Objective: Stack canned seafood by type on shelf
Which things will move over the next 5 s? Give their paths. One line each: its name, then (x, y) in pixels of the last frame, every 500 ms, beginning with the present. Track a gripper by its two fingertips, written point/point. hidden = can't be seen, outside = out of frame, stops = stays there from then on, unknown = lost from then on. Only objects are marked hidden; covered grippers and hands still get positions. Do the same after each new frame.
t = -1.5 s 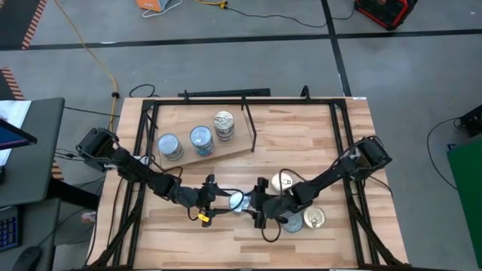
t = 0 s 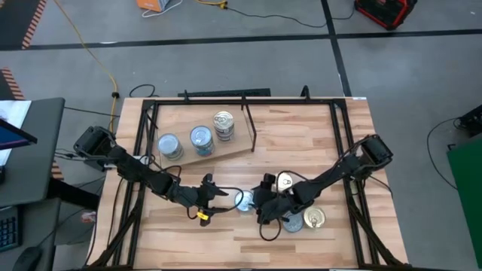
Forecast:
robot's left gripper: (228, 196)/(228, 209) (228, 195)/(228, 208) (228, 195)/(228, 208) (228, 195)/(228, 208) (228, 198)/(228, 211) (231, 202)/(231, 214) (233, 202)/(232, 215) (226, 197)/(224, 212) (240, 196)/(236, 211) (255, 193)/(249, 207) (255, 195)/(248, 207)
robot's right gripper: (249, 204)/(252, 190) (253, 197)/(254, 192) (251, 193)/(252, 190) (252, 195)/(252, 193) (256, 190)/(257, 188) (257, 190)/(258, 187) (268, 195)/(271, 187) (259, 208)/(265, 192) (265, 209)/(269, 193) (271, 211)/(275, 195) (274, 209)/(279, 193)

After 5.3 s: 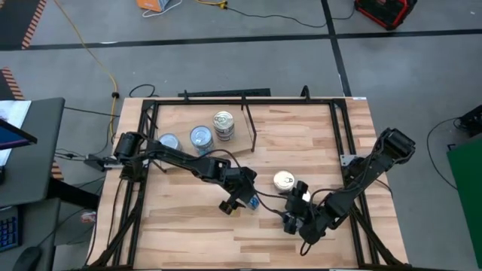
blue-labelled seafood can: (251, 201) (250, 202) (239, 199) (225, 178) (208, 145) (201, 132) stops
robot's left gripper: (253, 194)/(245, 206) (252, 197)/(244, 209) (246, 200)/(243, 206) (227, 170)/(225, 178) (205, 124)/(205, 128) (201, 132)/(200, 135) (199, 129)/(200, 132) (196, 125)/(199, 130) (199, 118)/(201, 127) (209, 140)/(210, 155) (210, 185)/(209, 200)

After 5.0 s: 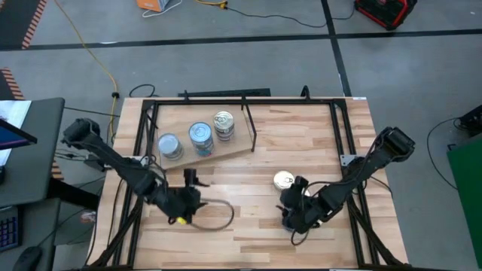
grey-blue seafood can: (292, 221) (291, 221) (285, 223) (259, 223) (255, 225) (255, 224) (256, 219) (259, 209) stops
robot's left gripper: (210, 185)/(209, 200) (211, 203)/(209, 218) (217, 208)/(214, 223) (221, 211)/(218, 226) (226, 211)/(225, 227) (225, 217)/(222, 233) (224, 220)/(221, 235) (224, 220)/(221, 235) (225, 214)/(223, 230) stops
robot's right gripper: (276, 205)/(281, 191) (294, 225)/(296, 210) (285, 227)/(285, 212) (252, 213)/(252, 198) (260, 225)/(261, 211) (262, 218)/(264, 208) (263, 209)/(263, 208) (263, 194)/(263, 194) (266, 210)/(267, 203) (267, 212)/(269, 206) (266, 218)/(268, 213)

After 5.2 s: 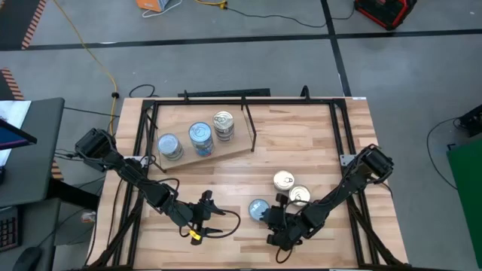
grey-blue seafood can: (259, 210) (249, 215) (249, 216) (246, 215) stops
robot's right gripper: (262, 219)/(264, 213) (244, 220)/(244, 215) (258, 223)/(258, 217) (259, 217)/(260, 212) (254, 220)/(254, 216) (253, 219)/(254, 215) (253, 219)/(254, 215) (252, 220)/(253, 216) (254, 219)/(255, 214) (257, 218)/(258, 214) (252, 220)/(253, 216)

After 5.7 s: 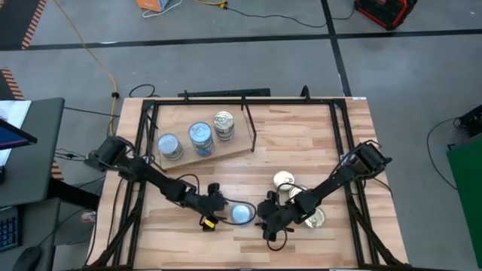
grey-blue seafood can: (241, 215) (240, 214) (238, 213) (237, 212) (233, 212) (230, 211) (230, 210) (229, 208) (228, 207) (231, 204) (234, 201)
robot's right gripper: (255, 221)/(257, 209) (250, 217)/(252, 203) (248, 216)/(249, 201) (251, 217)/(253, 202) (239, 216)/(240, 201) (235, 214)/(236, 198) (231, 213)/(232, 197) (229, 211)/(230, 196) (228, 209)/(229, 193) (227, 206)/(229, 191) (228, 204)/(230, 189)

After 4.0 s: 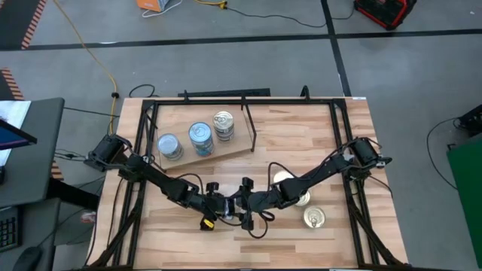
grey-blue seafood can: (228, 207) (231, 204) (234, 201) (239, 196) (242, 195) (243, 196) (243, 196) hidden hidden hidden hidden
robot's left gripper: (226, 206)/(225, 214) (227, 203)/(226, 212) (228, 206)/(227, 215) (227, 206)/(226, 215) (232, 202)/(230, 213) (247, 198)/(243, 210) (252, 186)/(247, 197) (254, 190)/(249, 201) (251, 193)/(243, 204) (242, 187)/(235, 198) (237, 193)/(234, 199)
robot's right gripper: (228, 209)/(229, 193) (227, 206)/(229, 191) (228, 204)/(230, 189) (235, 199)/(239, 183) (260, 199)/(265, 184) (262, 203)/(266, 189) (263, 205)/(266, 191) stops

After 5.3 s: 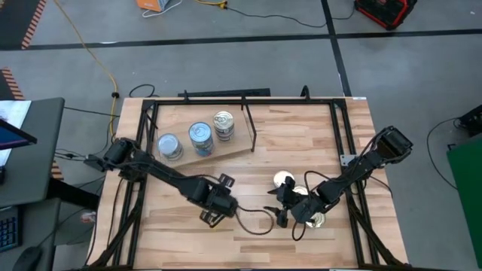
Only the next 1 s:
grey-blue seafood can: (215, 217) (207, 209) (198, 200)
robot's left gripper: (228, 196)/(225, 202) (192, 175)/(192, 182) (197, 193)/(196, 201)

